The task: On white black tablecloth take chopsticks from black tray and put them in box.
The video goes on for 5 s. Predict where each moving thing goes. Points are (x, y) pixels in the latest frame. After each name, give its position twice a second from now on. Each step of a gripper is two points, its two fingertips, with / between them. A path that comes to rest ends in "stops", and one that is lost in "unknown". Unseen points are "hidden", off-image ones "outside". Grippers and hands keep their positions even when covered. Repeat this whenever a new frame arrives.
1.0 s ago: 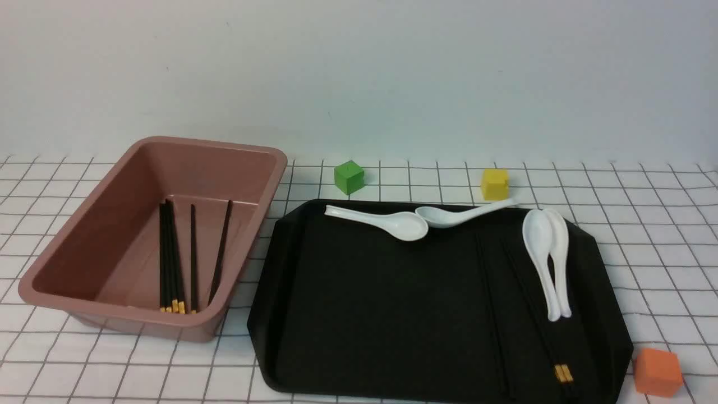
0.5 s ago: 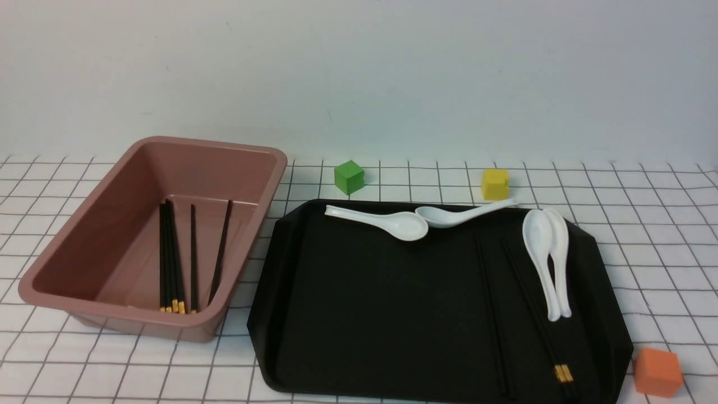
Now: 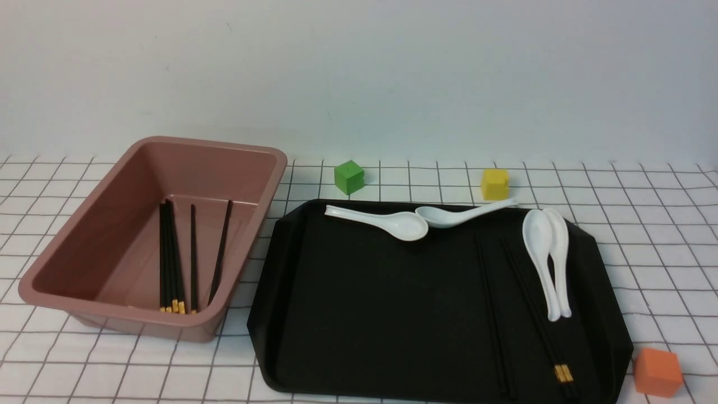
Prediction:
robot's right gripper: outside outside outside outside outside (491, 337)/(522, 337) (484, 349)/(507, 349) (495, 350)/(504, 350) (530, 327)/(531, 327) (489, 348)/(520, 343) (485, 360)/(510, 356)

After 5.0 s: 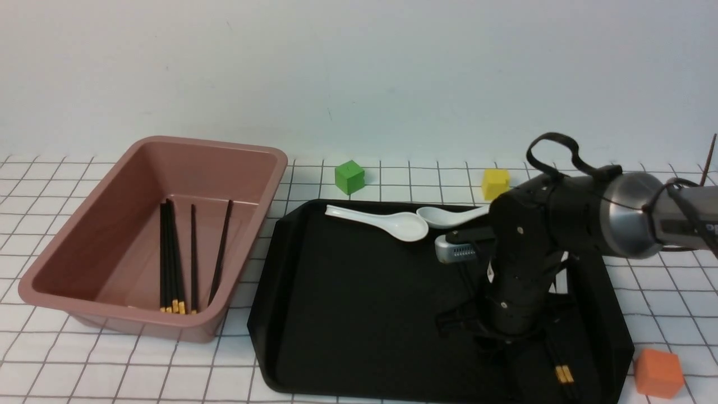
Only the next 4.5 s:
pair of black chopsticks: (487, 318) (465, 297) (266, 175) (188, 161) (192, 217) (194, 251) stops
robot's right gripper: (485, 360)/(510, 356) (533, 360)/(545, 357) (261, 179)/(272, 178) (212, 227)/(243, 218) (628, 66)/(628, 66) (660, 313)/(660, 313) (684, 329)/(685, 328) (711, 370)/(713, 369) outside outside

